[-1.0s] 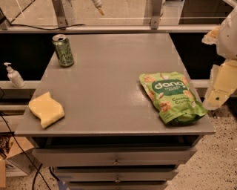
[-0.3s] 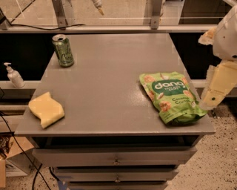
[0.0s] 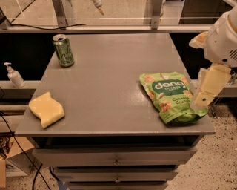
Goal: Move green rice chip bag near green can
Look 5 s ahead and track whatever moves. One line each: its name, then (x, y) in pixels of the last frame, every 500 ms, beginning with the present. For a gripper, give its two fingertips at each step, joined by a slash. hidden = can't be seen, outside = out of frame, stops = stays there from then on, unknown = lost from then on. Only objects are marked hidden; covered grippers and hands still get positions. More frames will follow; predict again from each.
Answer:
green rice chip bag: (173, 98) (173, 98) (173, 98) (172, 97) (172, 96) (169, 94) (163, 88) (158, 82) (157, 82) (141, 75) (124, 68)
robot gripper: (194, 108)/(190, 45) (180, 109)/(177, 52) (171, 113)/(173, 63) (173, 113)/(173, 71) (175, 113)/(174, 80) (174, 110)/(173, 84) (168, 102)/(167, 81) (161, 94)/(161, 77) (161, 92)/(160, 77) (145, 85)/(145, 71) (129, 78)/(129, 65)

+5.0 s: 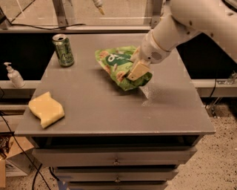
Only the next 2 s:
green rice chip bag: (124, 68) (108, 64) (99, 60) (92, 61) (87, 71)
green can: (63, 51) (63, 51) (61, 50) (52, 54) (35, 66)
robot gripper: (129, 78)/(129, 65) (114, 75)/(114, 61) (105, 70)/(105, 57) (102, 70)/(102, 50) (105, 77)/(105, 39)

